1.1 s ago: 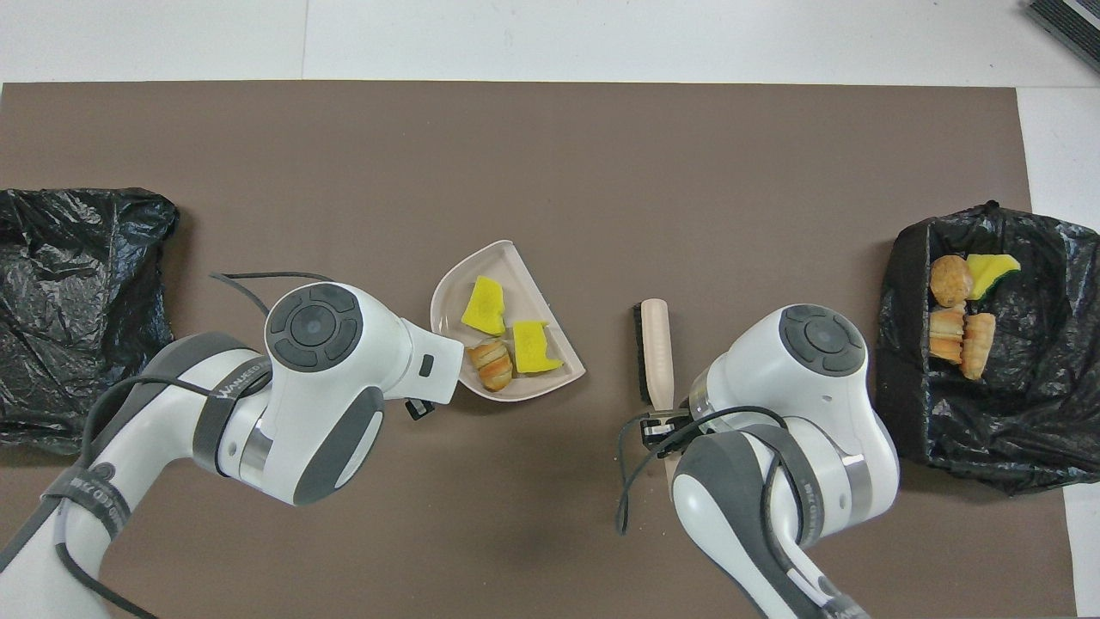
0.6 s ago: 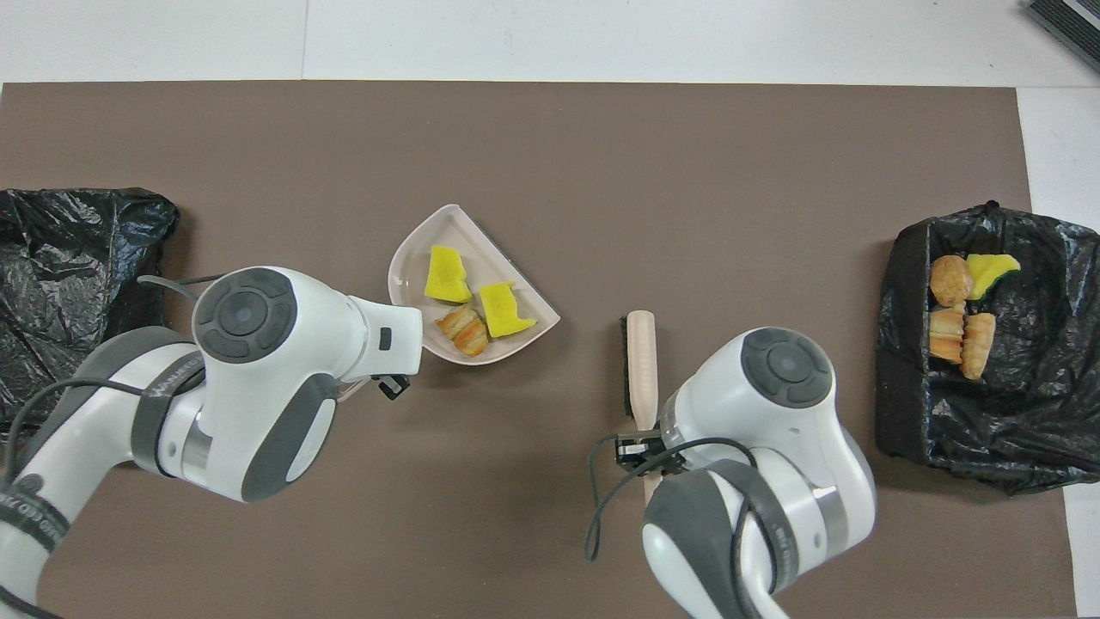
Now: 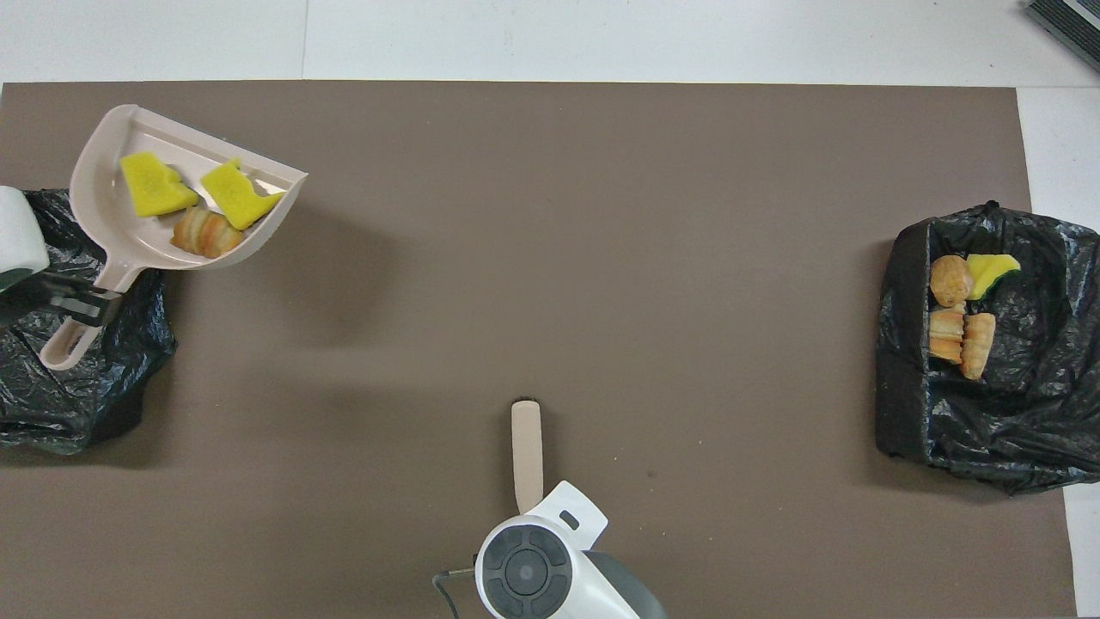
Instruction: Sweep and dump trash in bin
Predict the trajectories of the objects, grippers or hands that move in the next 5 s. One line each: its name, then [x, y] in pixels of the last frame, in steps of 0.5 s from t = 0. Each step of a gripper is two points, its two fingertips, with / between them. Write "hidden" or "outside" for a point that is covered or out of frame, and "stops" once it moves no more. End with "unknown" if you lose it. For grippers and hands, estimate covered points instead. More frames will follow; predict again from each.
beige dustpan: [172, 210] [17, 266] [12, 268] hidden hidden hidden [99, 181] [282, 168] [441, 197] [512, 208] [527, 225]
yellow sponge piece: [155, 184] hidden hidden hidden [2, 280] [5, 256] [5, 256] hidden [5, 256] stops
yellow sponge piece: [239, 193] [30, 268] [15, 299] [19, 333] [34, 333] [34, 335] [34, 335] [34, 335] hidden [34, 335] [34, 335]
croissant piece: [206, 232] [6, 302] [2, 311] hidden [48, 362] [55, 365] [55, 365] [55, 365] hidden [55, 365] [55, 365]
robot's left gripper: [109, 297]/[84, 288] outside outside outside outside outside outside [264, 264]/[235, 255] [458, 277]/[433, 275] [521, 276]/[499, 277] [542, 294]/[521, 294]
robot's right gripper: [547, 557]/[524, 559] [589, 528]/[519, 531] [692, 453]/[613, 471] [847, 365]/[767, 400] [974, 311]/[886, 342] [1047, 294]/[951, 297] [1070, 297]/[968, 299] [1048, 304]/[951, 305] stops

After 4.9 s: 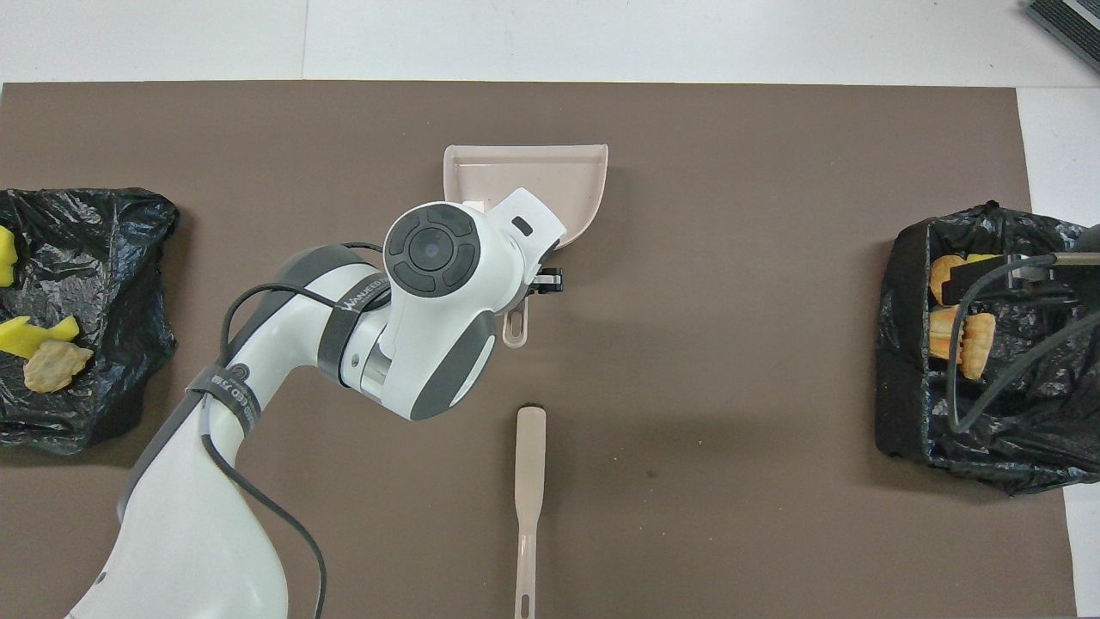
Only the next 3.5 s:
robot's left gripper: [540, 291]/[519, 291] [547, 294]/[520, 296] [544, 276]/[480, 281] [436, 259]/[365, 263] [275, 276]/[192, 274] [157, 294]/[69, 287] [81, 291]/outside [78, 300]/outside
robot's right gripper: [1049, 308]/[952, 304] [1039, 283]/[944, 281] [1038, 277]/[943, 271] stops

